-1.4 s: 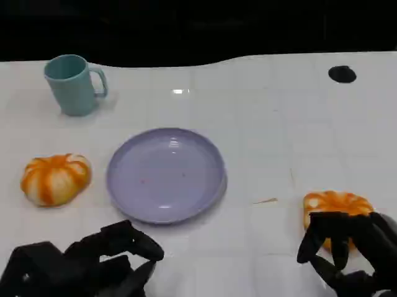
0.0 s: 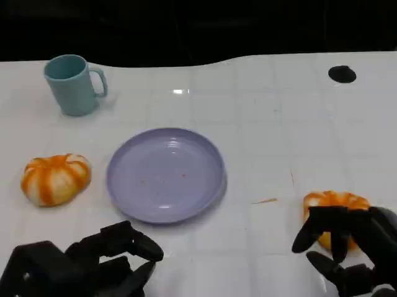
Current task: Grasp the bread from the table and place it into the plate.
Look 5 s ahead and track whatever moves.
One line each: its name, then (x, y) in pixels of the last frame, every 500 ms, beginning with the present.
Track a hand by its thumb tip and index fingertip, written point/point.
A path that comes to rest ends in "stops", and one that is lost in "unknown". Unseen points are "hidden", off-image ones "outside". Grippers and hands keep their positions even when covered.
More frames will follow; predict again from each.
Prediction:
orange striped bread roll: (337, 221) (337, 221) (337, 221) (337, 221) (334, 218) (328, 213) (325, 205) (321, 192) (291, 179) (256, 170) (221, 165)
left robot hand: (153, 263)/(161, 257) (154, 263)/(162, 257) (156, 263)/(164, 257) (158, 264)/(166, 258) (159, 265)/(167, 260) (159, 267)/(167, 261) (161, 265)/(169, 260) (161, 265)/(169, 259) (162, 264)/(170, 259) (162, 266)/(171, 260) (162, 269)/(171, 263)
right robot hand: (308, 254)/(295, 250) (330, 258)/(302, 222) (347, 262)/(310, 197) (345, 260)/(312, 197) (338, 250)/(310, 195) (327, 236)/(306, 191) (321, 228)/(304, 189) (314, 218)/(302, 182) (283, 206)/(272, 171) (248, 198)/(236, 164) (215, 192)/(201, 159)

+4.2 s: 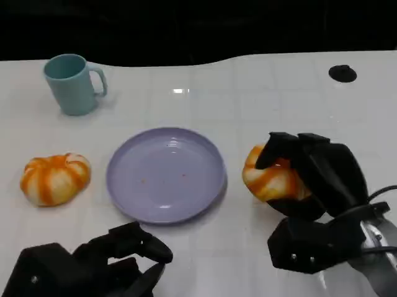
orange striped bread roll: (277, 173) (242, 168) (207, 163) (185, 158) (177, 164) (172, 179) stops
left robot hand: (163, 264)/(171, 259) (162, 267)/(171, 261) (162, 270)/(171, 264) (164, 272)/(173, 267) (166, 273)/(175, 268) (167, 272)/(176, 267) (167, 273)/(176, 267) (167, 273)/(177, 268) (169, 273)/(178, 268) (167, 270)/(177, 265) (164, 269)/(172, 264)
right robot hand: (269, 202)/(257, 166) (235, 196)/(222, 162) (201, 190)/(188, 157) (183, 184)/(164, 149) (181, 178)/(156, 133) (190, 184)/(165, 137) (213, 204)/(189, 164) (236, 224)/(214, 190) (282, 237)/(263, 231) (317, 249)/(300, 256) (323, 256)/(308, 261)

